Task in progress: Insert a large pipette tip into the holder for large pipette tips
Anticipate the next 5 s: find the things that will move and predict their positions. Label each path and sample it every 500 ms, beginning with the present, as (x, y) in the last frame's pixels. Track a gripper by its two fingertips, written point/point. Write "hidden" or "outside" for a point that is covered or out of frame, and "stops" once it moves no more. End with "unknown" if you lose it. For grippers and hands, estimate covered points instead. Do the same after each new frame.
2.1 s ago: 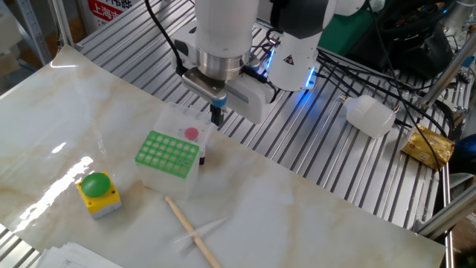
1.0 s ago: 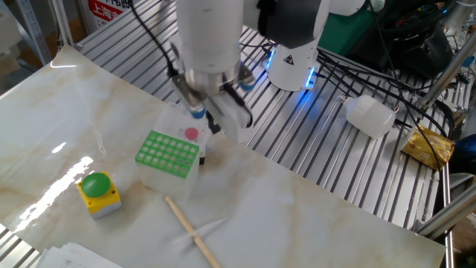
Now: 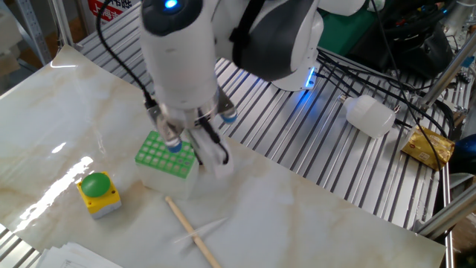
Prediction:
gripper: (201, 157)/(201, 157) (199, 163)/(199, 163) (198, 163)/(198, 163) (199, 163)/(199, 163) (200, 163)/(200, 163) (197, 166)/(197, 166) (197, 177)/(197, 177) (193, 195)/(193, 195) (187, 206)/(187, 206) (181, 215)/(181, 215) (180, 222)/(180, 222)

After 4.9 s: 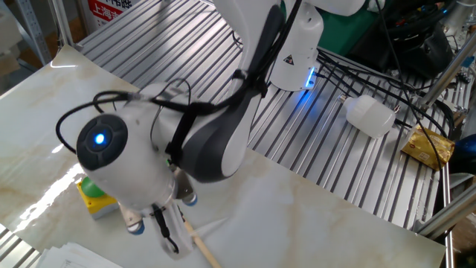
gripper: (181, 221)/(181, 221) (180, 224)/(180, 224) (177, 231)/(177, 231) (176, 234)/(176, 234) (176, 235)/(176, 235) (177, 237)/(177, 237) (177, 236)/(177, 236) (177, 236)/(177, 236) (177, 236)/(177, 236) (177, 236)/(177, 236) (170, 221)/(184, 253)

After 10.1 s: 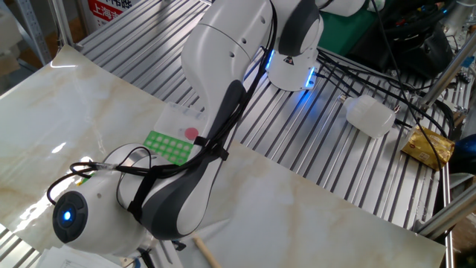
large clear pipette tip: (202, 232) (202, 232) (205, 224) (205, 218) (204, 210) (200, 197) (194, 184) (190, 175) (186, 165) (180, 156) (174, 153)
gripper: (175, 227)/(190, 258) (181, 240)/(183, 244) (181, 235)/(183, 238) (181, 229)/(183, 233) (181, 222)/(182, 225) (178, 206)/(179, 210) (172, 189)/(174, 193) (168, 176)/(169, 180) (165, 169)/(166, 172) (159, 158)/(160, 161) (158, 157)/(159, 160)

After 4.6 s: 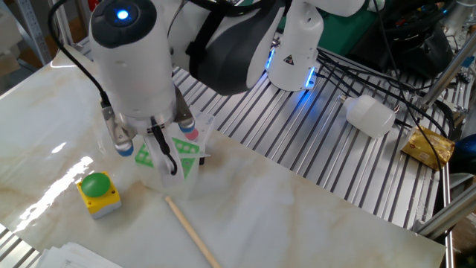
large clear pipette tip: (179, 155) (173, 153) (166, 151) (164, 150) (160, 149) (159, 149) (159, 149) (157, 146) (152, 137) (147, 128) (145, 128)
gripper: (159, 158)/(160, 161) (156, 155)/(157, 158) (145, 149)/(147, 152) (141, 147)/(143, 150) (133, 145)/(134, 149) (133, 145)/(135, 148) (134, 145)/(136, 148) (133, 144)/(135, 148) (127, 126)/(128, 129) (123, 116)/(124, 119) (122, 115)/(123, 118)

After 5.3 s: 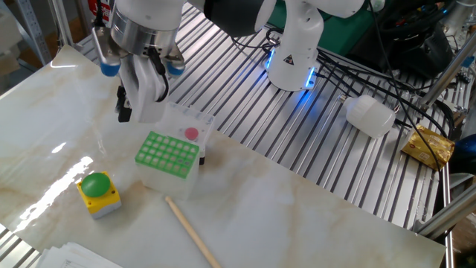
large clear pipette tip: (144, 128) (144, 130) (143, 132) (141, 134) (143, 138) (144, 140) (145, 142) (146, 144) stops
gripper: (122, 115)/(123, 118) (122, 116)/(123, 119) (122, 118)/(123, 121) (118, 120)/(119, 123) (120, 124)/(121, 127) (122, 125)/(123, 128) (126, 128)/(127, 131) (128, 130)/(129, 133) stops

